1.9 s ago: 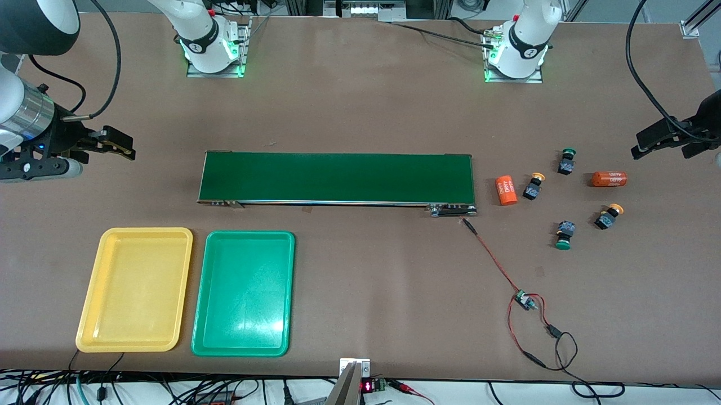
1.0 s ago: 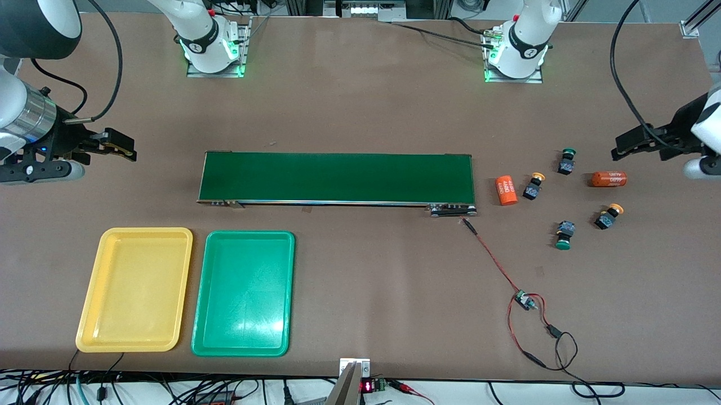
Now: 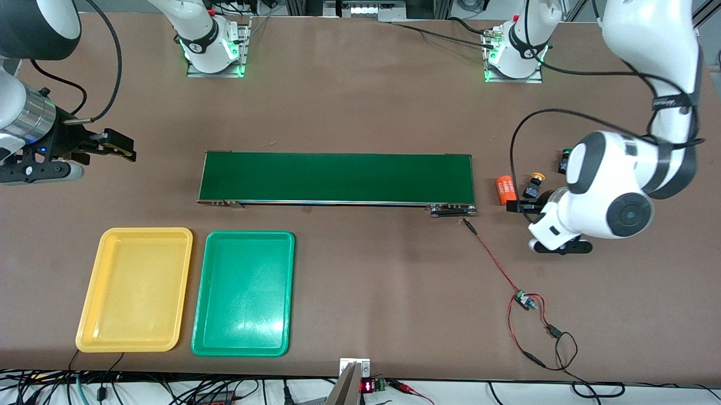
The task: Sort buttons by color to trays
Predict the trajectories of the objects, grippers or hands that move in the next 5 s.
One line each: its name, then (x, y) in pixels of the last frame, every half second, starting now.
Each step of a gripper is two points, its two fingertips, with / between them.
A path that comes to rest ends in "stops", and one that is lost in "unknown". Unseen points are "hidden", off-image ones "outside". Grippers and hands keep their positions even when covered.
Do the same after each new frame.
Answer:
orange cylinder: (506, 190) (506, 190) (506, 190) (506, 190) (506, 190) (506, 190) (499, 188) hidden (448, 178) (446, 177) (442, 179)
robot's left gripper: (511, 205)/(545, 205) (496, 205)/(526, 205) (494, 193)/(524, 194) (493, 189)/(522, 190) (493, 187)/(519, 188) (497, 187)/(513, 188) (501, 190)/(518, 192) (473, 176)/(489, 183) (464, 164)/(473, 179) (452, 161)/(457, 177) (452, 171)/(454, 188)
robot's right gripper: (90, 161)/(133, 158) (90, 161)/(132, 158) (85, 161)/(128, 159) (76, 158)/(119, 156) (68, 142)/(112, 141) (63, 137)/(107, 136) (65, 138)/(109, 137) (66, 138)/(110, 137) (68, 140)/(112, 138) stops

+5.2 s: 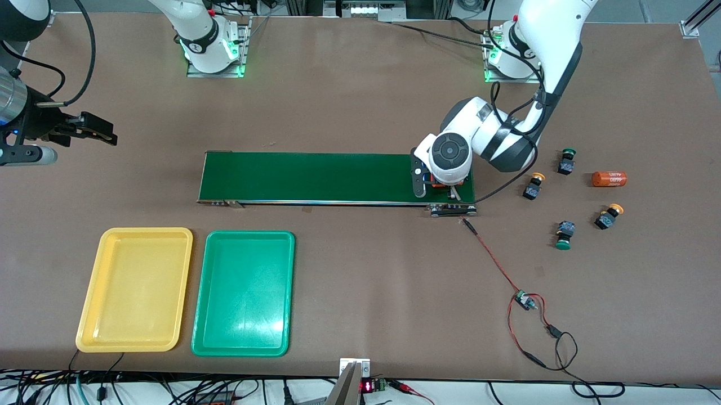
orange cylinder: (442, 180) (440, 182) (436, 183) (429, 182) (421, 180) (413, 179) (406, 179) (398, 179) (391, 179) (384, 179) (377, 179)
robot's left gripper: (449, 171)/(451, 187) (447, 169)/(449, 192) (470, 164)/(477, 197) (536, 208)/(554, 240) (545, 205)/(569, 227) (536, 201)/(560, 215) (528, 194)/(552, 207) (521, 185)/(545, 197) (522, 183)/(543, 193) (526, 185)/(537, 191) (521, 187)/(533, 193)

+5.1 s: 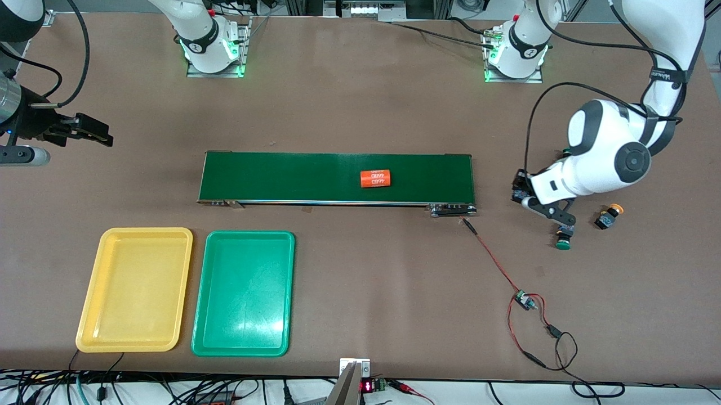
orange cylinder: (375, 179) (368, 177) (361, 176) (353, 175) (346, 175) (338, 175) (330, 175) (323, 175) (315, 175) (308, 175) (301, 175)
yellow push button: (522, 189) (481, 179) (456, 176) (450, 178) (445, 178) (438, 178) (430, 178) (423, 178) (416, 178) (408, 178) (401, 178)
robot's left gripper: (515, 187)/(528, 193) (473, 178)/(487, 182) (448, 179)/(462, 182) (445, 179)/(458, 182) (445, 180)/(475, 187) (520, 210)/(554, 214) (603, 202)/(633, 213) (605, 188)/(622, 214) (599, 182)/(608, 210) (600, 166)/(604, 195) (605, 161)/(605, 191)
robot's right gripper: (67, 143)/(110, 143) (67, 143)/(110, 143) (68, 143)/(110, 142) (68, 142)/(111, 142) (70, 144)/(112, 144) (70, 144)/(113, 144) (72, 144)/(114, 144) (78, 138)/(120, 137) (90, 124)/(129, 123) (98, 116)/(137, 115) (99, 115)/(138, 115)

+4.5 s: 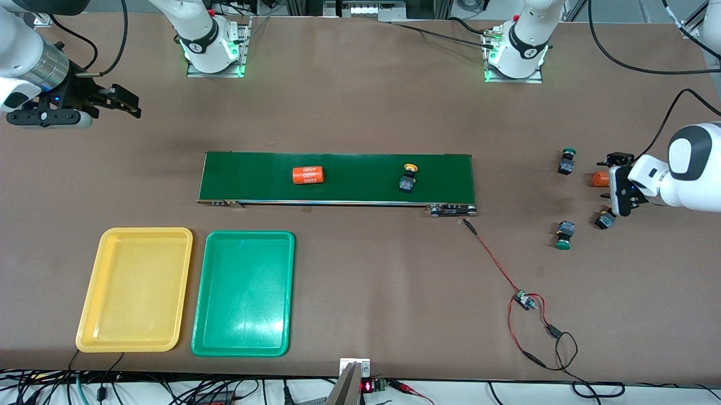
orange cylinder: (308, 175) (300, 175) (293, 174) (286, 174) (279, 174) (272, 174) (265, 174) (257, 174) (250, 174) (243, 174) (236, 174)
yellow push button: (408, 178) (401, 178) (393, 178) (386, 178) (379, 178) (372, 177) (364, 177) (357, 177) (350, 177) (343, 177) (337, 177)
orange cylinder: (609, 179) (609, 177) (608, 176) (608, 173) (607, 171) (609, 170) (603, 170) (575, 176) (527, 181) (472, 172) (450, 172)
robot's left gripper: (600, 165)/(604, 194) (606, 161)/(606, 191) (606, 155)/(607, 183) (607, 155)/(607, 182) (611, 163)/(609, 187) (611, 165)/(610, 180) (610, 163)/(609, 178) (578, 170)/(577, 185) (531, 178)/(531, 194) (469, 163)/(468, 179) (451, 168)/(450, 184)
robot's right gripper: (99, 115)/(137, 115) (99, 115)/(138, 115) (101, 116)/(140, 115) (109, 121)/(148, 120) (145, 138)/(180, 139) (176, 144)/(210, 146) (175, 152)/(209, 152) (182, 156)/(215, 157) (210, 161)/(241, 167) (225, 164)/(255, 172) (231, 168)/(262, 172)

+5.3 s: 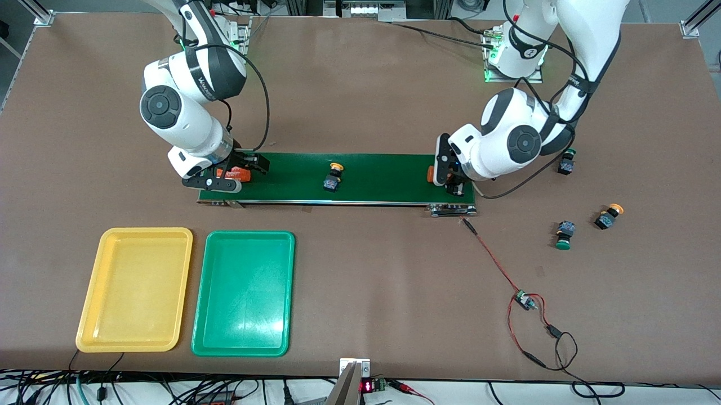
orange cylinder: (233, 174) (228, 175) hidden (211, 174) (203, 178) (194, 188) (185, 198) (182, 201) stops
yellow push button: (333, 177) (326, 177) (319, 177) (312, 177) (305, 177) (298, 177) (292, 177) (285, 177) (279, 177) (273, 177) (267, 177)
orange cylinder: (444, 174) (436, 175) (429, 180) (421, 180) (414, 178) (407, 178) (400, 179) (393, 179) (386, 179) (379, 179) (372, 179)
green push button: (564, 235) (564, 235) (564, 235) (564, 235) (564, 235) (564, 235) (564, 235) (553, 225) (536, 212) (519, 198) (481, 177)
robot's left gripper: (445, 169)/(443, 184) (442, 164)/(440, 187) (457, 169)/(457, 200) (537, 198)/(551, 229) (565, 206)/(589, 229) (559, 214)/(583, 231) (556, 220)/(580, 237) (559, 228)/(571, 235) (559, 214)/(569, 223) (523, 189)/(534, 198) (477, 171)/(490, 176)
robot's right gripper: (231, 169)/(262, 172) (233, 171)/(264, 174) (250, 174)/(281, 177) (260, 179)/(291, 182) (262, 181)/(292, 185) (263, 183)/(293, 188) (264, 184)/(294, 189) (265, 188)/(292, 193) (268, 193)/(279, 196) (264, 190)/(284, 194) (249, 188)/(275, 192)

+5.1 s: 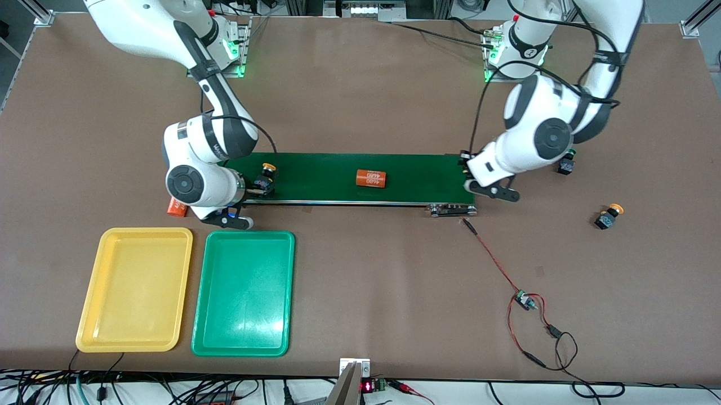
yellow push button: (266, 177) (259, 177) (254, 176) (252, 172) (245, 172) (239, 171) (232, 171) (226, 170) (221, 170) (217, 171) (197, 175)
orange cylinder: (371, 179) (363, 179) (358, 179) (351, 178) (344, 178) (337, 178) (330, 178) (323, 178) (316, 178) (309, 178) (303, 178)
green push button: (470, 171) (450, 172) (446, 177) (443, 178) (437, 178) (431, 179) (424, 179) (418, 179) (411, 179) (404, 179) (397, 179)
robot's left gripper: (465, 167)/(479, 170) (447, 168)/(460, 171) (442, 172)/(455, 175) (439, 178)/(465, 185) (509, 187)/(539, 192) (533, 177)/(561, 182) (557, 167)/(583, 174) (563, 162)/(588, 170) (559, 158)/(583, 168) (554, 157)/(577, 168) (561, 161)/(571, 168)
robot's right gripper: (242, 188)/(268, 192) (240, 188)/(263, 193) (246, 189)/(258, 192) (248, 187)/(254, 188) (216, 189)/(243, 187) (208, 164)/(237, 158) (213, 164)/(239, 152) (198, 174)/(223, 162) (204, 175)/(225, 166) (209, 177)/(224, 171) (196, 184)/(209, 179)

